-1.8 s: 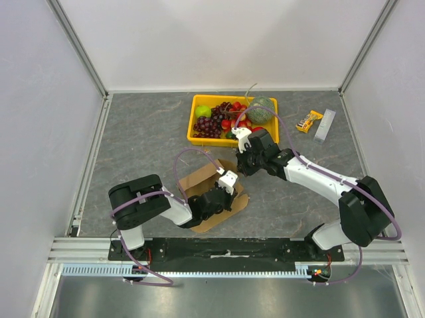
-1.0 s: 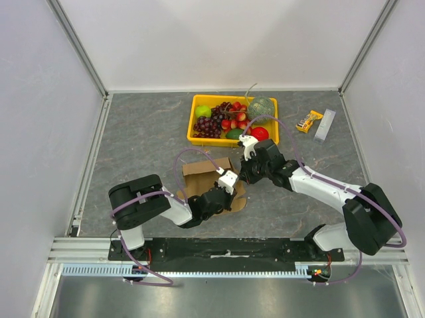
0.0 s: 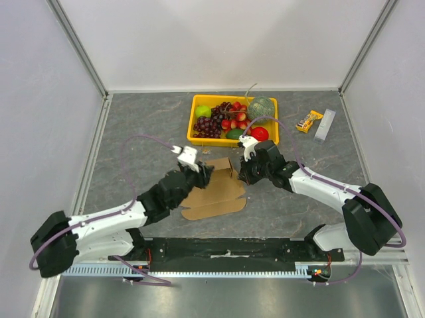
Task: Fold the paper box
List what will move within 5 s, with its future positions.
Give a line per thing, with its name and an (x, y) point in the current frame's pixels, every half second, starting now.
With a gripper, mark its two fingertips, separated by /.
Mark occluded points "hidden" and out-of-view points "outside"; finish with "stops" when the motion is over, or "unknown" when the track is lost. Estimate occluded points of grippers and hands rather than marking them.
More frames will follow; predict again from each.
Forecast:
brown cardboard box: (211, 188) (211, 188) (210, 189) (210, 188) (209, 189) (209, 192) (208, 196) (207, 198) (207, 199) (209, 201) (210, 203)
robot's left gripper: (206, 163)/(213, 166) (176, 166)/(193, 165) (179, 166)/(194, 165) (177, 164)/(193, 161) (176, 164)/(192, 159) (176, 165)/(191, 160) (177, 165)/(191, 160) (169, 169)/(183, 162) (165, 182)/(178, 172) (169, 186)/(181, 177) (169, 187)/(182, 177)
robot's right gripper: (239, 177)/(239, 177) (238, 177)/(238, 177) (238, 178)/(238, 178) (237, 178)/(237, 178) (237, 178)/(237, 178) (236, 179)/(236, 179) (230, 182)/(231, 182) (231, 180)/(231, 180) (230, 180)/(230, 180) (224, 185)/(226, 183) (222, 185)/(228, 180)

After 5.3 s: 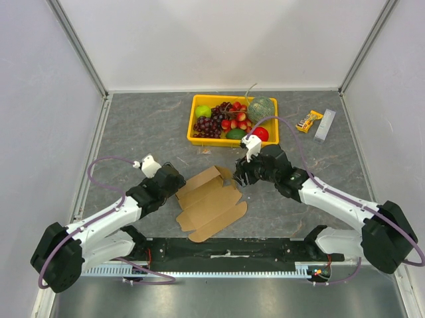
robot's left gripper: (168, 186)/(181, 177) (168, 186)/(181, 177) (168, 185)/(181, 175) (179, 172)/(193, 164) (187, 171)/(201, 165) (194, 168)/(208, 163) (197, 169)/(211, 164) stops
robot's right gripper: (233, 175)/(242, 168) (242, 166)/(250, 160) (231, 177)/(235, 170) (229, 184)/(232, 177) (225, 182)/(228, 175) (223, 182)/(225, 176) (220, 181)/(222, 175) (221, 185)/(223, 179) (216, 183)/(219, 178) (216, 180)/(219, 176) (219, 178)/(222, 176)

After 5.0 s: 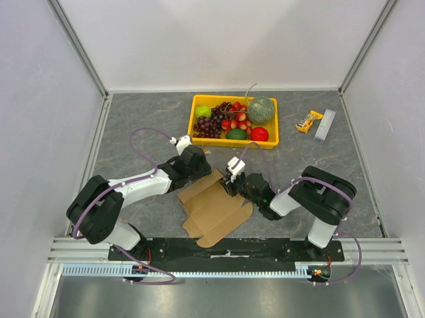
robot's left gripper: (198, 171)/(209, 167) (198, 172)/(209, 168) (198, 172)/(209, 168) (198, 172)/(209, 168) (191, 169)/(205, 163) (180, 169)/(196, 162) (180, 173)/(197, 169) (180, 170)/(197, 169) stops
robot's right gripper: (219, 178)/(221, 176) (220, 176)/(222, 174) (221, 174)/(221, 174) (218, 175)/(224, 171) (225, 178)/(233, 171) (243, 172)/(259, 168) (249, 177)/(270, 177) (249, 204)/(260, 210) (237, 226)/(250, 231) (230, 230)/(238, 234) (231, 226)/(236, 230)

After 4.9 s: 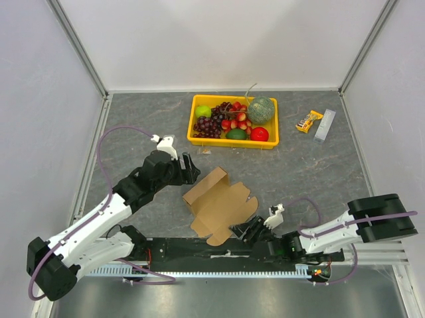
robot's left gripper: (182, 171)/(199, 171) (182, 172)/(199, 172) (182, 172)/(199, 172) (182, 172)/(199, 172) (181, 172)/(198, 172) (182, 168)/(199, 170) (198, 178)/(214, 190) (197, 177)/(211, 188) (201, 178)/(207, 183) (201, 178)/(203, 180) (199, 175)/(199, 175)
robot's right gripper: (231, 227)/(236, 230) (233, 222)/(237, 225) (232, 221)/(233, 221) (235, 220)/(235, 220) (236, 212)/(236, 212) (235, 217)/(242, 218) (237, 211)/(245, 213) (257, 191)/(264, 195) (261, 193)/(268, 196) (263, 192)/(270, 196) (263, 188)/(271, 190)

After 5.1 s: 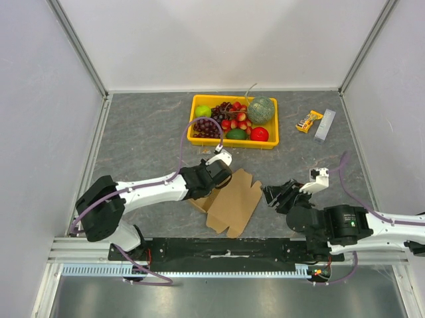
brown cardboard box: (226, 200) (233, 197) (238, 197) (240, 197) (242, 196) (242, 197) (254, 202) (265, 205) stops
robot's left gripper: (199, 176)/(199, 176) (210, 187)/(210, 187) (213, 188)/(213, 188) (215, 187)/(215, 187) (216, 187)/(216, 187) (212, 186)/(222, 189) (204, 159)/(216, 160) (201, 155)/(217, 156) (197, 160)/(216, 159) (199, 154)/(217, 152) (201, 151)/(211, 149)
robot's right gripper: (262, 186)/(271, 188) (264, 184)/(276, 185) (262, 189)/(278, 192) (263, 195)/(277, 199) (260, 196)/(262, 196) (261, 193)/(261, 193) (271, 194)/(271, 194) (285, 198)/(285, 198) stops

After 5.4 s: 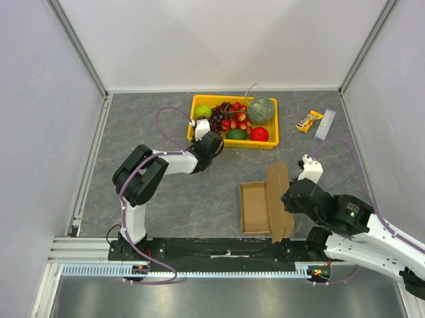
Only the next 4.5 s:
brown cardboard box: (266, 205) (261, 205) (251, 205) (248, 203) (259, 199) (261, 200) (261, 200) (261, 200) (259, 202) (258, 203)
small clear plastic bag: hidden hidden (209, 170) (207, 211) (207, 211) (207, 211) hidden hidden hidden hidden
robot's left gripper: (203, 150)/(208, 149) (202, 158)/(205, 157) (206, 162)/(209, 162) (205, 179)/(214, 180) (192, 190)/(206, 189) (197, 209)/(215, 210) (201, 212)/(215, 212) (204, 212)/(211, 213) (215, 208)/(220, 208) (216, 204)/(228, 206)
robot's right gripper: (283, 197)/(283, 197) (276, 197)/(276, 197) (262, 195)/(262, 195) (255, 193)/(255, 193) (275, 190)/(275, 190) (275, 191)/(275, 191) (276, 191)/(276, 191) (276, 191)/(276, 191) (272, 193)/(272, 193) (271, 194)/(271, 194)

